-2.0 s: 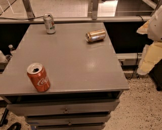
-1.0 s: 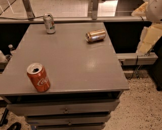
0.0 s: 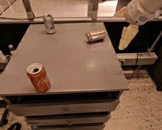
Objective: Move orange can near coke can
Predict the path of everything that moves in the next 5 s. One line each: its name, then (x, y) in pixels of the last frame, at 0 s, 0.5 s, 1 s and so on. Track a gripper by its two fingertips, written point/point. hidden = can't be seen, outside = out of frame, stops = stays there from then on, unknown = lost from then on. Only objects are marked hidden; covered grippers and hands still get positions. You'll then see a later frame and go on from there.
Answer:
orange can: (96, 36) (96, 36) (96, 36) (96, 36) (96, 36) (95, 36) (94, 37) (96, 38) (97, 39) (96, 43) (96, 47)
robot gripper: (121, 48)/(114, 15) (117, 47)/(114, 16) (113, 45)/(115, 17) (108, 43)/(113, 17) (103, 43)/(107, 20) (99, 43)/(102, 24) (96, 40)/(98, 30) (98, 41)/(100, 31) (99, 41)/(101, 32) (100, 46)/(100, 36) (100, 51)/(100, 39)

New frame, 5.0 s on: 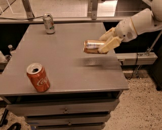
orange can: (96, 47) (93, 53) (91, 58) (85, 60) (77, 67) (70, 74) (67, 77) (66, 78) (66, 76) (66, 72) (66, 71)
robot gripper: (100, 51)/(100, 39) (97, 56)/(97, 45) (94, 62)/(94, 50) (88, 63)/(88, 51) (81, 71)/(80, 58) (75, 78)/(74, 65) (72, 82)/(71, 68) (72, 82)/(71, 68) (72, 81)/(71, 67) (73, 83)/(71, 65) (75, 90)/(73, 62)

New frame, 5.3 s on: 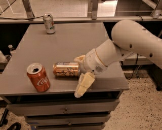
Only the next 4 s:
robot gripper: (77, 95)/(74, 60) (78, 98)/(75, 61) (79, 100)/(77, 63) (80, 101)/(78, 63) (82, 97)/(80, 60) (84, 94)/(82, 56) (90, 87)/(88, 48) (102, 76)/(100, 34) (127, 61)/(124, 13)

